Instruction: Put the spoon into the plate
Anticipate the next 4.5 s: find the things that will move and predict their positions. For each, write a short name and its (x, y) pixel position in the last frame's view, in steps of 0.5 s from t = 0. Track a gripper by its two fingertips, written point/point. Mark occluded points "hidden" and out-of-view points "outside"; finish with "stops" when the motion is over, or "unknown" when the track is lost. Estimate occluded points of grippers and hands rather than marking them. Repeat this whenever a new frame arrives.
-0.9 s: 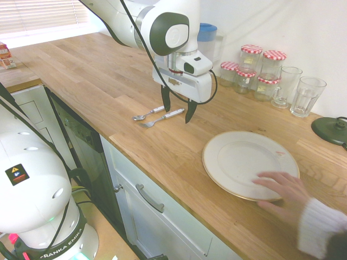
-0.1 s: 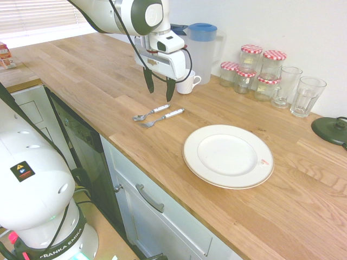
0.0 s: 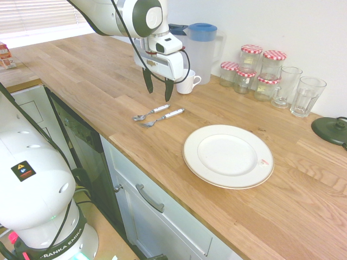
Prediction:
spoon with white handle: (150, 113) (150, 113) (150, 113) (150, 113) (152, 107) (155, 99) (175, 110) (206, 138) (217, 151) (221, 155)
robot gripper: (151, 93)/(166, 101) (148, 100)/(163, 108) (151, 102)/(164, 110) (154, 104)/(163, 110) (160, 100)/(166, 103) (167, 92)/(171, 94) (191, 103)/(194, 104) (224, 130)/(228, 132) (234, 143)/(238, 146) (237, 147)/(241, 151)

